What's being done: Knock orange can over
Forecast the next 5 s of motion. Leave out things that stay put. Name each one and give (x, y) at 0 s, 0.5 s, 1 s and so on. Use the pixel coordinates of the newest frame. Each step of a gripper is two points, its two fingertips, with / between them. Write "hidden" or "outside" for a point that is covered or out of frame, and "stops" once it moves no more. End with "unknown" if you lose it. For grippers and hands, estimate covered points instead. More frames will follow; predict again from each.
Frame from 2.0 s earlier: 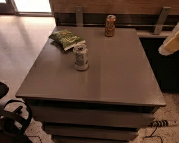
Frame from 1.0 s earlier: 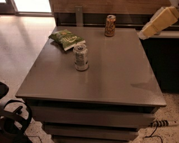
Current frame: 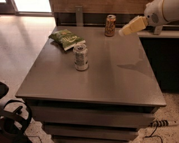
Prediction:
gripper: (120, 33)/(145, 17) (117, 32)/(141, 18) (115, 31)/(140, 18) (114, 30)/(139, 17) (113, 29)/(137, 17) (113, 28)/(136, 17) (112, 28)/(135, 18) (110, 28)/(132, 18) (107, 27)/(128, 17) (105, 26)/(126, 17) (103, 27)/(124, 17)

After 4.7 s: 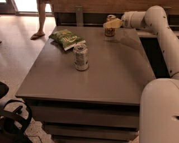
orange can: (110, 26) (110, 26) (110, 26) (109, 26) (109, 26) (108, 26) (108, 26) (114, 23) (118, 23) (123, 22) (124, 24)
gripper: (104, 26)/(125, 16) (103, 27)/(123, 18) (102, 27)/(119, 18) (103, 26)/(114, 19) (103, 25)/(109, 20) (103, 25)/(108, 20) (103, 25)/(108, 20) (108, 23)/(113, 19) (112, 23)/(116, 18) (116, 22)/(120, 18) (117, 25)/(121, 20)

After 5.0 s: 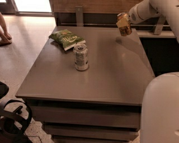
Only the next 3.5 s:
orange can: (124, 24) (123, 29) (122, 33) (119, 35) (115, 38) (111, 40) (108, 40) (108, 40)
gripper: (117, 25)/(121, 20) (115, 31)/(119, 25) (114, 35)/(118, 30) (112, 38)/(116, 33) (108, 41)/(112, 36) (105, 44)/(109, 38) (102, 45)/(106, 39) (102, 45)/(106, 39)

